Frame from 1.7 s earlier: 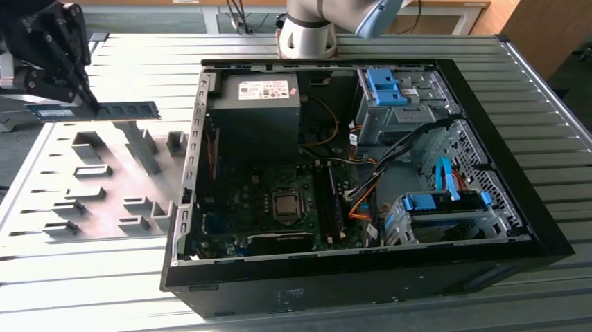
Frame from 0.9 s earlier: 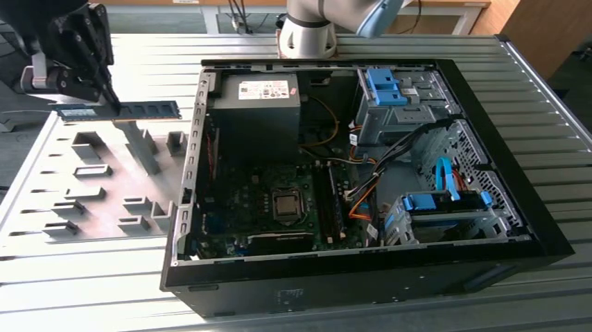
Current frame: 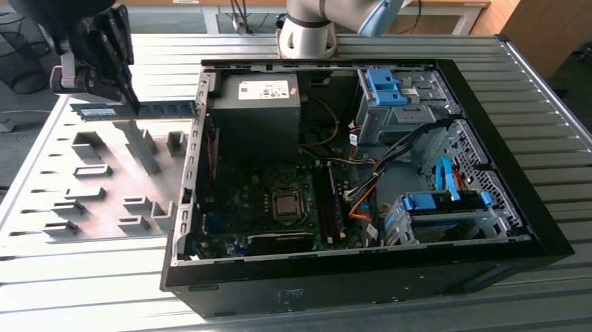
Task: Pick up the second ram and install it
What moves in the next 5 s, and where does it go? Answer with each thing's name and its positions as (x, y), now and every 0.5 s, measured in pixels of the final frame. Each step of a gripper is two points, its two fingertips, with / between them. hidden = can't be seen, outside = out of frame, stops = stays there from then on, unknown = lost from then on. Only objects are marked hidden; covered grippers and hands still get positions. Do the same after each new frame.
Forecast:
blue RAM stick: (135, 111) (148, 110) (160, 110) (173, 110) (184, 109) (194, 109) (205, 109) (216, 109) (228, 108) (237, 108) (236, 108)
gripper: (134, 118)/(134, 121) (146, 118)/(145, 121) (157, 118)/(157, 120) (168, 118)/(168, 120) (180, 118)/(179, 120) (191, 117)/(191, 120) (202, 117)/(202, 119) (213, 117)/(213, 119) (224, 117)/(224, 119) (230, 117)/(230, 119) (230, 117)/(230, 119)

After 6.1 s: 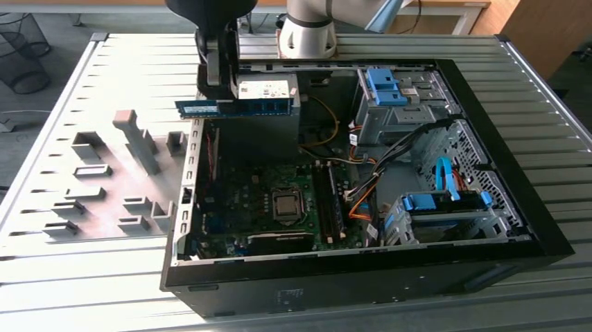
blue RAM stick: (234, 108) (236, 108) (238, 108) (242, 108) (247, 108) (251, 108) (255, 108) (258, 107) (260, 107) (263, 107) (266, 107)
gripper: (230, 117)/(229, 119) (232, 117)/(232, 119) (233, 117)/(233, 119) (237, 116)/(237, 119) (242, 116)/(242, 119) (246, 116)/(246, 119) (249, 116)/(249, 118) (252, 116)/(252, 118) (255, 116)/(255, 118) (258, 116)/(258, 118) (261, 116)/(261, 118)

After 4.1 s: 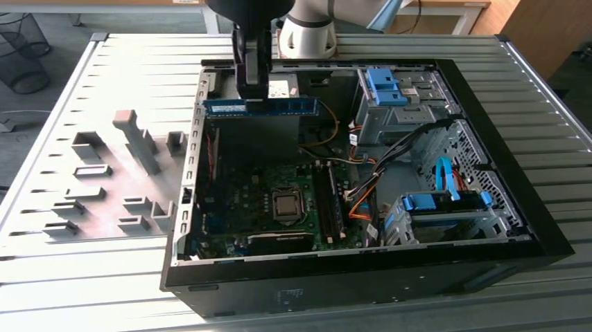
blue RAM stick: (261, 107) (264, 107) (267, 107) (272, 107) (276, 107) (282, 107) (290, 107) (298, 107) (306, 107) (314, 107) (321, 106)
gripper: (256, 116)/(256, 118) (259, 116)/(259, 118) (262, 116)/(262, 118) (265, 116)/(265, 118) (270, 116)/(271, 118) (276, 115)/(276, 118) (282, 115)/(282, 118) (288, 115)/(288, 118) (295, 115)/(295, 117) (306, 115)/(306, 117) (314, 115)/(314, 117)

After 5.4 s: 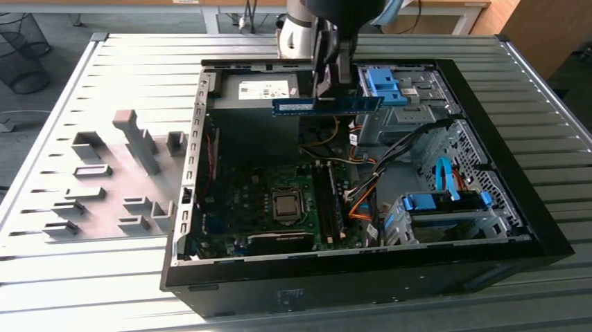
blue RAM stick: (327, 106) (334, 106) (339, 106) stops
gripper: (319, 115)/(320, 117) (327, 115)/(328, 117) (330, 115)/(331, 117) stops

